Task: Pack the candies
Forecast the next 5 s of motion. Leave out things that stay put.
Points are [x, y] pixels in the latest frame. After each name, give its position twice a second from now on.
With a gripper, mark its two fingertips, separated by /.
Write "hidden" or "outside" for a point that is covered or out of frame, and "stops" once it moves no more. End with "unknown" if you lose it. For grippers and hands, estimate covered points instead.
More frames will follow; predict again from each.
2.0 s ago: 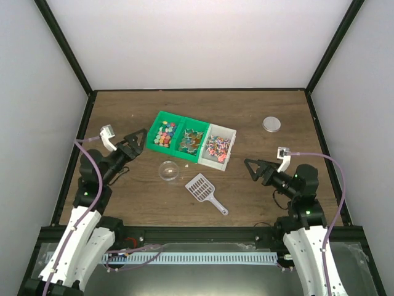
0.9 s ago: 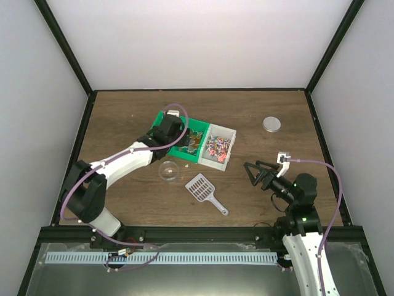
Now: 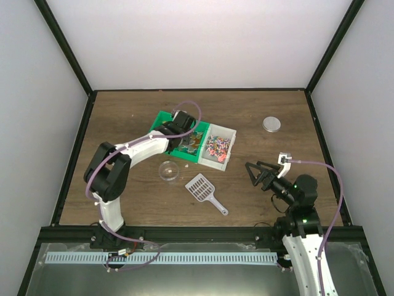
green and white candy bin tray: [191, 140] [191, 138] [192, 126] stops
white slotted scoop: [205, 192] [205, 192] [205, 192] [205, 192] [205, 192] [205, 192] [205, 192] [205, 191] [206, 183] [206, 175] [208, 177]
robot's left gripper: [170, 132]/[184, 134] [173, 134]/[180, 134] [175, 126]/[180, 126] [165, 124]/[185, 121] [156, 128]/[177, 124] [151, 143]/[171, 138] [145, 147]/[167, 141] [141, 150]/[162, 144] [144, 151]/[165, 147] [183, 147]/[200, 150] [191, 145]/[203, 148]
robot's right gripper: [247, 164]/[258, 162] [247, 164]/[258, 162] [250, 159]/[262, 161] [253, 130]/[268, 140] [212, 145]/[230, 146] [210, 180]/[223, 177] [209, 182]/[218, 180] [208, 180]/[213, 179] [211, 178]/[211, 178] [212, 163]/[212, 163] [214, 165]/[215, 165]

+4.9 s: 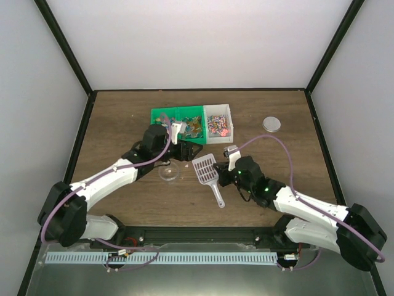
white slotted scoop: [208, 176] [209, 179] [209, 179] [210, 178] [213, 179] [215, 171] [217, 164] [218, 161] [221, 153] [225, 139] [222, 132]
robot's left gripper: [191, 144]/[203, 147] [198, 153]/[204, 155] [200, 155]/[207, 157] [205, 160]/[206, 160] [209, 162]/[209, 162] [212, 155]/[212, 155] [213, 147]/[213, 147] [214, 143]/[214, 143] [209, 138]/[212, 139] [190, 127]/[200, 125] [179, 127]/[192, 124]
robot's right gripper: [214, 165]/[215, 165] [214, 167]/[215, 167] [215, 168]/[215, 168] [214, 166]/[215, 166] [211, 166]/[222, 162] [223, 170]/[233, 168] [221, 177]/[226, 176] [225, 177]/[226, 177] [226, 174]/[227, 174] [229, 159]/[230, 160] [224, 143]/[224, 144]

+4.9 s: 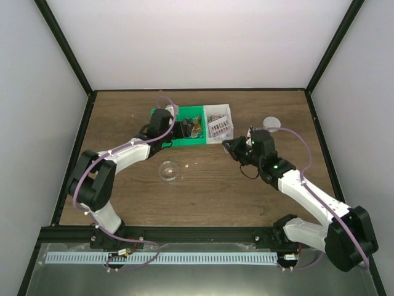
green and white candy bin tray: [192, 126] [192, 126] [192, 125] [193, 122] [193, 120] stops
white slotted scoop: [221, 131] [225, 132] [221, 131] [220, 128] [219, 124] [219, 120] [221, 121] [225, 118] [218, 124] [205, 137] [205, 140]
robot's left gripper: [181, 126]/[193, 124] [175, 125]/[188, 123] [174, 124]/[188, 122] [177, 122]/[189, 121] [177, 122]/[183, 121] [176, 119]/[182, 118] [179, 120]/[184, 120] [179, 125]/[190, 123] [180, 122]/[197, 119] [190, 128]/[198, 128] [194, 133]/[195, 133]
robot's right gripper: [224, 142]/[225, 143] [229, 144]/[229, 145] [224, 139]/[224, 140] [222, 134]/[222, 136] [219, 124]/[219, 125] [218, 122]/[219, 124] [222, 129]/[222, 130] [228, 124]/[229, 125] [225, 138]/[225, 139] [215, 151]/[215, 151] [214, 153]/[216, 154]

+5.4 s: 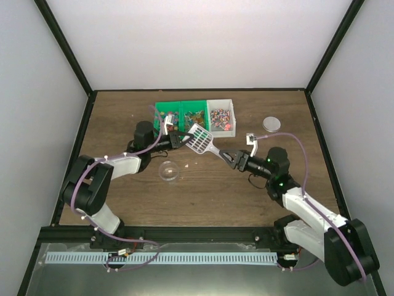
green and white candy bin tray: [195, 120] [195, 120] [195, 120] [195, 120] [195, 120] [195, 120] [196, 118] [192, 117] [188, 118] stops
white slotted scoop: [204, 143] [204, 140] [204, 137] [216, 128] [228, 122] [228, 125] [227, 127] [226, 127] [226, 128] [225, 129] [223, 131]
robot's left gripper: [194, 136]/[194, 136] [193, 135]/[193, 135] [193, 134]/[193, 133] [193, 132]/[194, 130] [165, 100]/[176, 95] [153, 118]/[166, 115] [154, 122]/[162, 120] [155, 126]/[156, 126] [149, 138]/[155, 135] [135, 123]/[155, 117] [143, 108]/[163, 112]
robot's right gripper: [220, 152]/[225, 152] [222, 147]/[226, 148] [220, 141]/[221, 142] [223, 140]/[224, 140] [243, 132]/[243, 132] [242, 133]/[243, 134] [241, 134]/[242, 135] [240, 134]/[241, 135] [240, 136]/[240, 136] [238, 137]/[239, 137] [236, 138]/[237, 138]

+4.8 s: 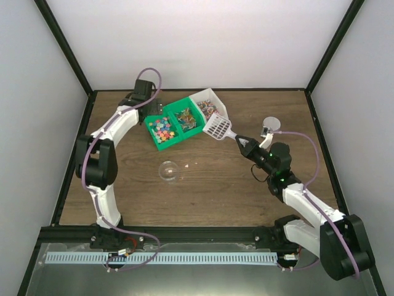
green and white candy bin tray: [186, 119] [186, 119] [187, 120] [189, 121] [194, 116] [200, 113] [201, 114] [201, 114] [202, 114] [200, 118] [195, 125]
robot's left gripper: [136, 107]/[158, 106] [144, 103]/[164, 109] [148, 111]/[165, 117] [151, 130]/[167, 133] [151, 121]/[171, 124] [159, 111]/[177, 116] [161, 110]/[179, 114] [172, 96]/[189, 102] [180, 99]/[197, 107] [178, 103]/[195, 112] [172, 114]/[190, 122]

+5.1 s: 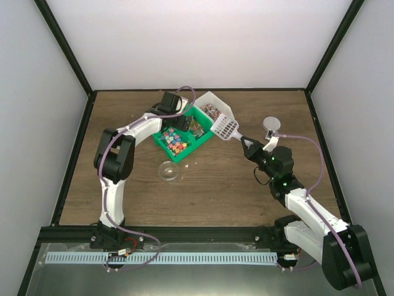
white slotted scoop: [230, 130] [231, 131] [227, 120] [224, 104] [220, 116] [221, 118] [223, 118] [228, 118] [227, 116] [230, 115] [230, 111]
robot's left gripper: [170, 116]/[188, 124] [169, 119]/[187, 126] [171, 113]/[189, 120] [165, 106]/[184, 110] [165, 100]/[186, 104] [165, 120]/[184, 127] [170, 106]/[189, 114] [162, 114]/[173, 117] [165, 116]/[173, 117] [176, 121]/[180, 122] [184, 124]/[185, 124]
robot's right gripper: [243, 137]/[244, 138] [244, 139]/[245, 140] [239, 125]/[240, 126] [234, 102]/[235, 103] [231, 113]/[232, 114] [233, 114]/[234, 116] [236, 114]/[237, 115] [239, 113]/[240, 114] [236, 110]/[237, 112] [238, 110]/[240, 112] [240, 106]/[241, 107]

